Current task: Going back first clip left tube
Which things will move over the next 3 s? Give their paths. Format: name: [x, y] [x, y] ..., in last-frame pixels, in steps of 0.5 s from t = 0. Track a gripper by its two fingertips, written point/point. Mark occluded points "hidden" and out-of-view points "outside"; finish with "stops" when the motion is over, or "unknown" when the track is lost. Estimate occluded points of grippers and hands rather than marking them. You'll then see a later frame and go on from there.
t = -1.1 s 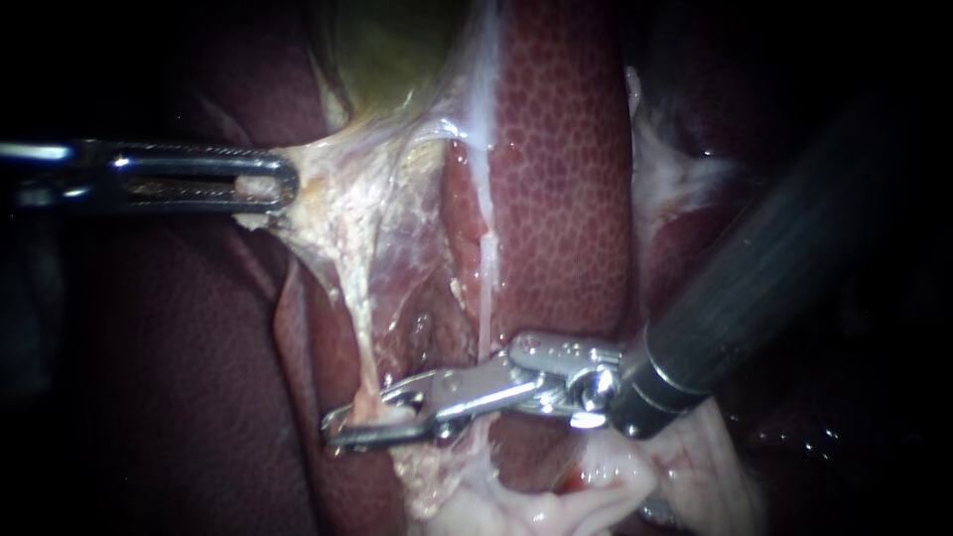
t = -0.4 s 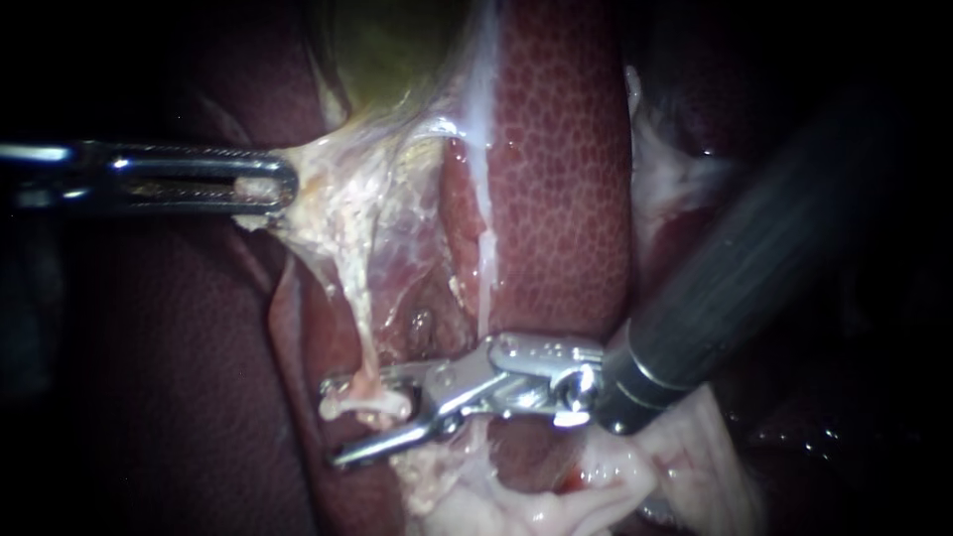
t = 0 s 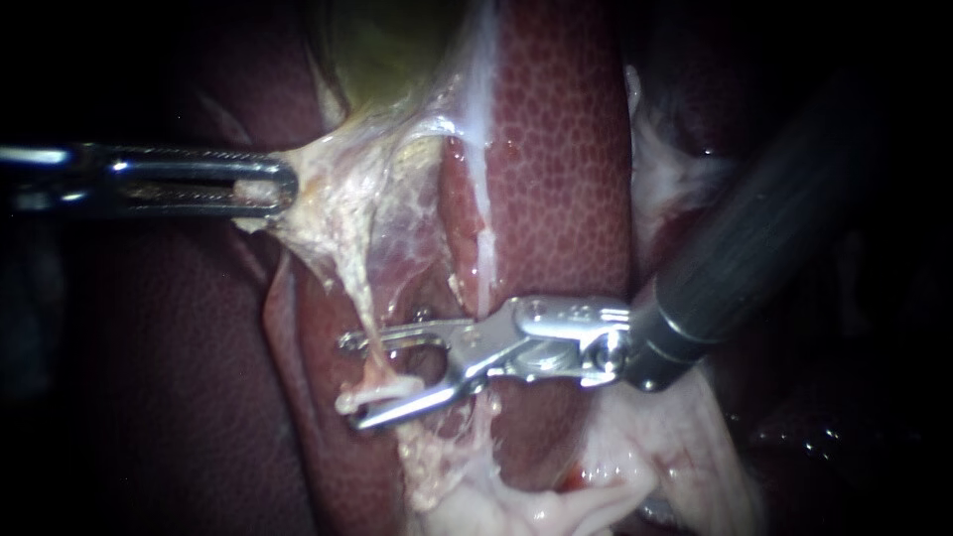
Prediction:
white surgical clip: [378, 393] [384, 402] [386, 402] [400, 404] [422, 402] [431, 400] [432, 400]
gallbladder neck with pale duct: [344, 232] [343, 234] [344, 234] [362, 238] [396, 243] [415, 246] [417, 246]
left gripper: [293, 177]/[286, 201] [287, 179]/[281, 203] [289, 179]/[281, 203] [309, 184]/[302, 208] [358, 195]/[351, 216] [398, 201]/[390, 220] [402, 199]/[395, 219]
right gripper: [341, 342]/[354, 423] [442, 301]/[457, 384] [542, 259]/[557, 347] [563, 257]/[578, 350] stops

